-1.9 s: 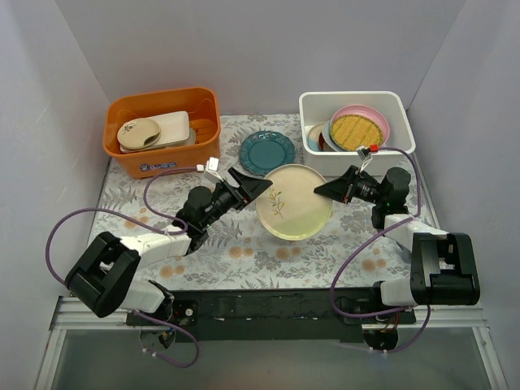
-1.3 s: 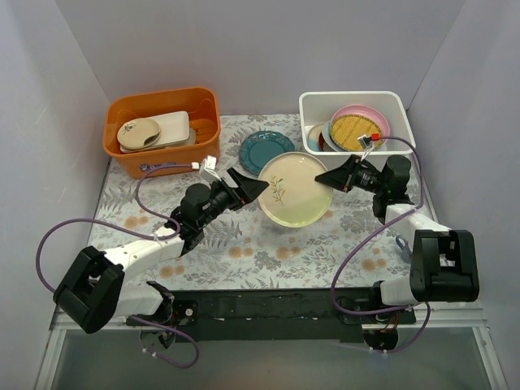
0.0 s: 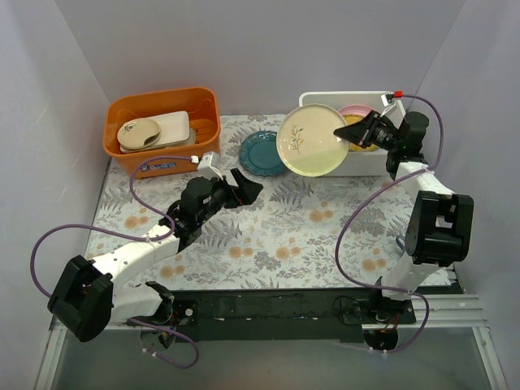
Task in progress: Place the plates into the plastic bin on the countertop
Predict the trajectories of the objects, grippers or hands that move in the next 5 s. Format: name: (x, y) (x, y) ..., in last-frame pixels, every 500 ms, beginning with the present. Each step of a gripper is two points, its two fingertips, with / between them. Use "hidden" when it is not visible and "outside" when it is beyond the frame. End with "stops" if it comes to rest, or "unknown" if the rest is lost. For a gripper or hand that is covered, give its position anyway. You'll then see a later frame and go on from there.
cream plate with leaf sprig: (313, 140) (324, 124) (344, 114) (349, 116) (353, 120) (355, 126) (356, 130) stops
robot's left gripper: (240, 188)/(261, 185) (239, 189)/(261, 186) (239, 191)/(261, 188) (240, 193)/(262, 190) (240, 195)/(262, 193) (241, 196)/(262, 194) (241, 198)/(263, 195) (242, 204)/(264, 198) (247, 204)/(267, 192) (255, 199)/(268, 183) (262, 192)/(270, 178)
robot's right gripper: (336, 130)/(337, 131) (348, 116)/(348, 117) (367, 109)/(368, 110) (373, 107)/(374, 108) (377, 117)/(378, 118) (378, 126)/(379, 127) (378, 120)/(387, 131) (391, 114)/(403, 128) (364, 141)/(378, 149) (349, 173)/(360, 178) (345, 176)/(357, 180)

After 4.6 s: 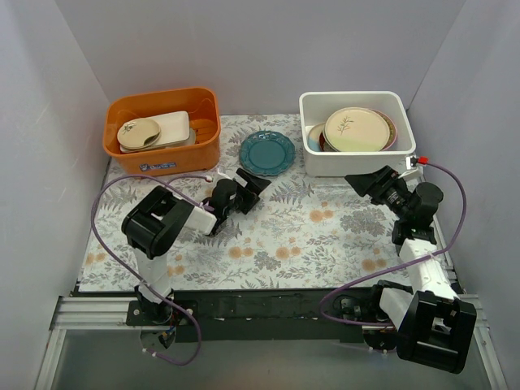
teal scalloped plate: (267, 153) (267, 153) (267, 153) (268, 152) (270, 149) (266, 153) (259, 161) (262, 172) (273, 187) (282, 206) (281, 216)
robot's left gripper: (258, 197)/(269, 181) (261, 191)/(269, 178) (265, 182)/(270, 171) (268, 176)/(272, 168) (270, 173)/(272, 170) (267, 177)/(268, 176) (260, 183)/(261, 182) (260, 194)/(260, 193) (259, 199)/(260, 199) stops
robot's right gripper: (347, 175)/(359, 180) (345, 177)/(356, 181) (344, 177)/(356, 179) (344, 178)/(355, 181) (344, 179)/(355, 182) (343, 180)/(354, 183) (342, 180)/(353, 183) (341, 181)/(351, 183) (339, 183)/(347, 185) (336, 185)/(343, 188) (327, 191)/(334, 195)

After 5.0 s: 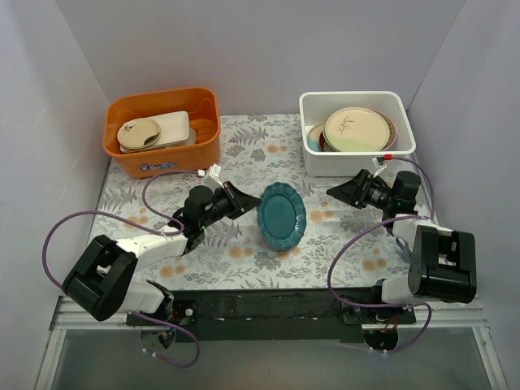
teal scalloped plate: (281, 216) (284, 223) (284, 227) (285, 228) (286, 228) (287, 228) (284, 232) (283, 235) (285, 232) (287, 215) (293, 178)
robot's left gripper: (260, 200)/(260, 199) (259, 208)/(260, 207) (255, 220)/(255, 219) (255, 222)/(256, 221) (257, 223)/(258, 223) (257, 224)/(258, 223) (257, 227)/(262, 224) (242, 223)/(260, 213) (231, 220)/(252, 211) (223, 218)/(245, 209) (221, 219)/(243, 210)
robot's right gripper: (327, 190)/(334, 194) (318, 205)/(325, 209) (309, 224)/(316, 229) (306, 225)/(311, 228) (305, 225)/(307, 227) (307, 226)/(307, 226) (305, 228)/(305, 228) (304, 228)/(305, 228) (306, 227)/(306, 227) (307, 213)/(307, 213) (314, 177)/(314, 177)

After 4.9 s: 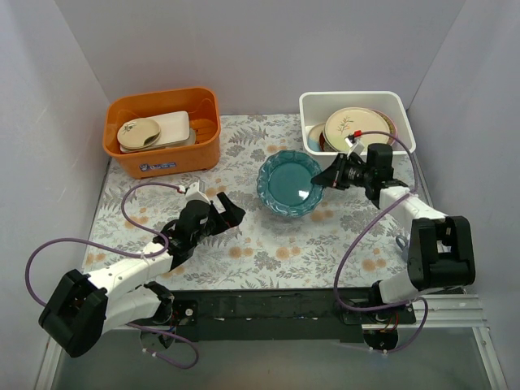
teal scalloped plate: (290, 184) (314, 138) (328, 115) (342, 103) (348, 111) (352, 120) (354, 126) stops
robot's left gripper: (221, 219)/(243, 210) (222, 223)/(243, 214) (224, 226)/(245, 217) (224, 226)/(245, 217) (224, 226)/(245, 218) (223, 227)/(245, 218) (223, 228)/(245, 219) (223, 228)/(244, 219) (221, 228)/(243, 220) (218, 218)/(242, 211) (214, 211)/(239, 204)
robot's right gripper: (313, 179)/(313, 179) (336, 138)/(336, 138) (351, 118)/(351, 118) (364, 108)/(364, 108) (370, 117)/(370, 117) (374, 124)/(374, 124) (375, 130)/(379, 135) (384, 105)/(397, 116) (364, 108)/(382, 118) (329, 126)/(349, 129) (310, 172)/(331, 171)

